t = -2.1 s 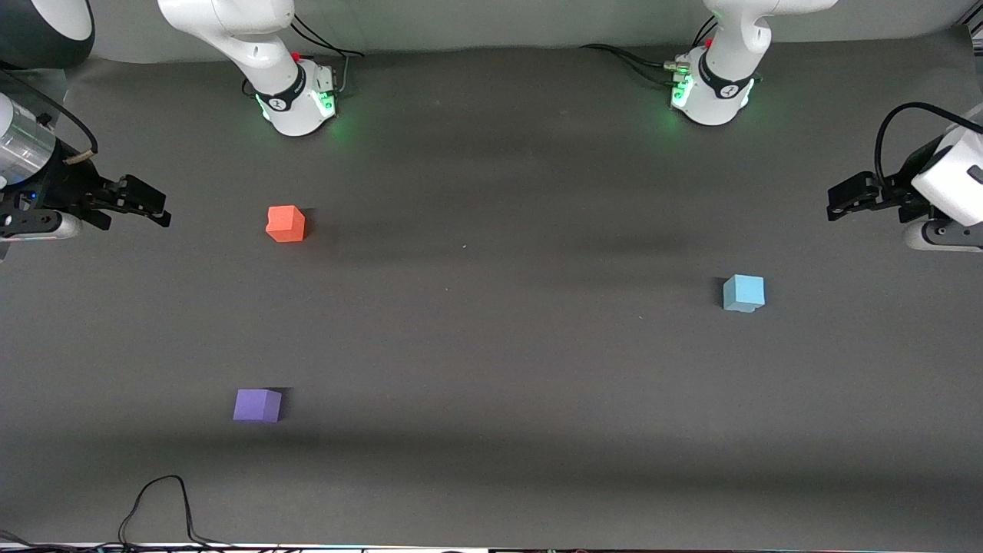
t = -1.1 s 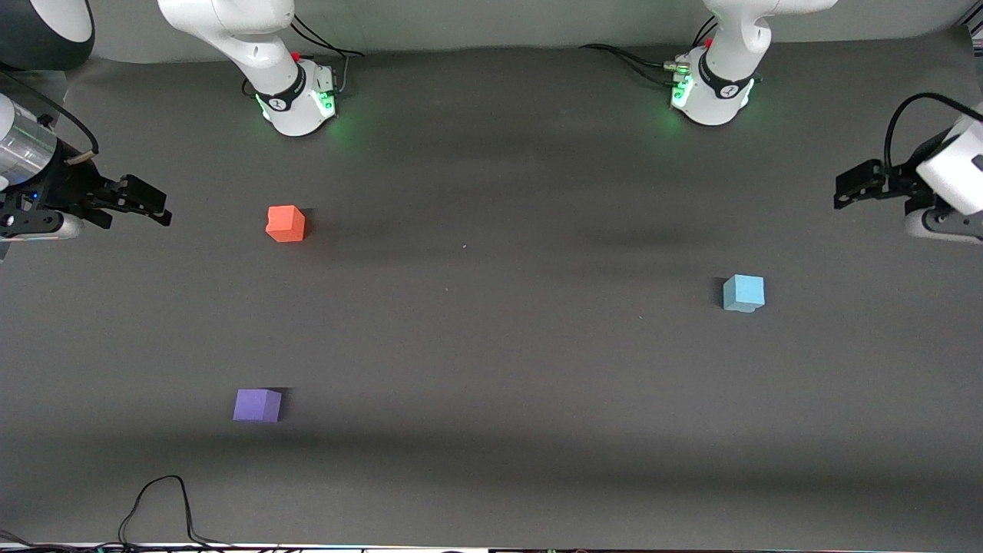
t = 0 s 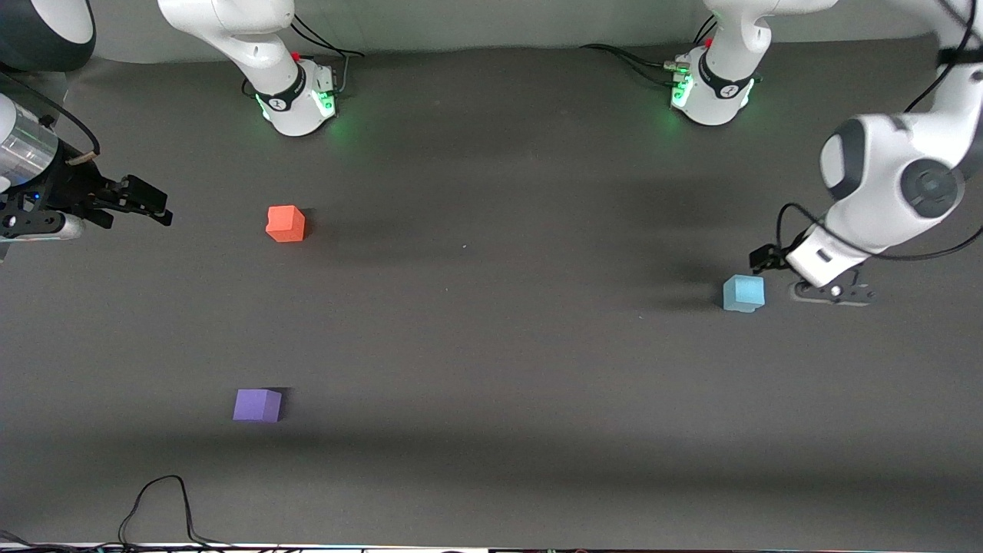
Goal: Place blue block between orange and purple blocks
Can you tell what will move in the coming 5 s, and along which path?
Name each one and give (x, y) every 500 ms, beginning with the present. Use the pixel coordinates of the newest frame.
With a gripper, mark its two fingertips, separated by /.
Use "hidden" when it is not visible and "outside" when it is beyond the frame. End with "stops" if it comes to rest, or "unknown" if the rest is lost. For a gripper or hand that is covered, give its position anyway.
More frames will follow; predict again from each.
light blue block: (743, 293) (743, 293) (743, 293) (731, 284) (719, 275) hidden hidden hidden hidden (458, 261) (458, 261)
robot's left gripper: (756, 270)/(804, 274) (724, 298)/(765, 301) (728, 300)/(754, 301) (739, 300)/(765, 302) (720, 284)/(751, 285) (546, 264)/(575, 262) (451, 254)/(475, 252) (446, 267)/(470, 265) (438, 272)/(478, 269) (506, 302)/(554, 295) (669, 273)/(722, 269)
robot's right gripper: (113, 223)/(168, 221) (113, 223)/(168, 220) (113, 223)/(167, 220) (112, 223)/(166, 221) (111, 223)/(166, 221) (111, 222)/(165, 220) (111, 222)/(165, 220) (111, 222)/(165, 220) (110, 222)/(164, 220) (113, 222)/(166, 220) (144, 233)/(199, 226)

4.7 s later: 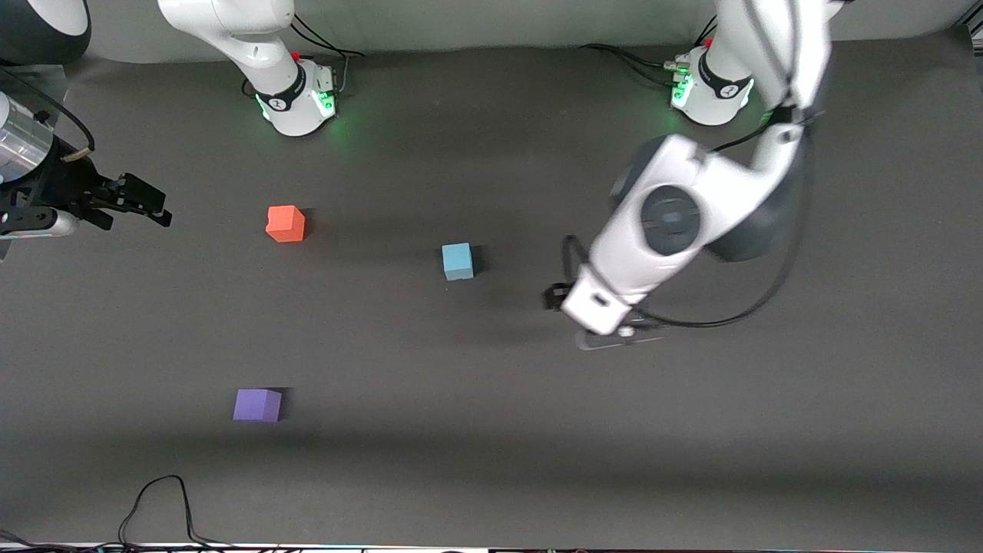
light blue block: (458, 261) (458, 261) (458, 261) (458, 261) (457, 262) (431, 267) (355, 281) (260, 298) (271, 303) stops
robot's left gripper: (560, 305)/(610, 297) (727, 257)/(781, 255) (814, 230)/(873, 229) (825, 210)/(888, 210) (836, 225)/(902, 225) stops
robot's right gripper: (113, 225)/(167, 222) (190, 241)/(245, 234) (373, 264)/(424, 253) (431, 263)/(473, 256) (434, 264)/(473, 259) (436, 267)/(460, 265) (332, 282)/(359, 281) (240, 296)/(266, 296) (258, 305)/(282, 305) (253, 307)/(287, 305) (204, 297)/(246, 296)

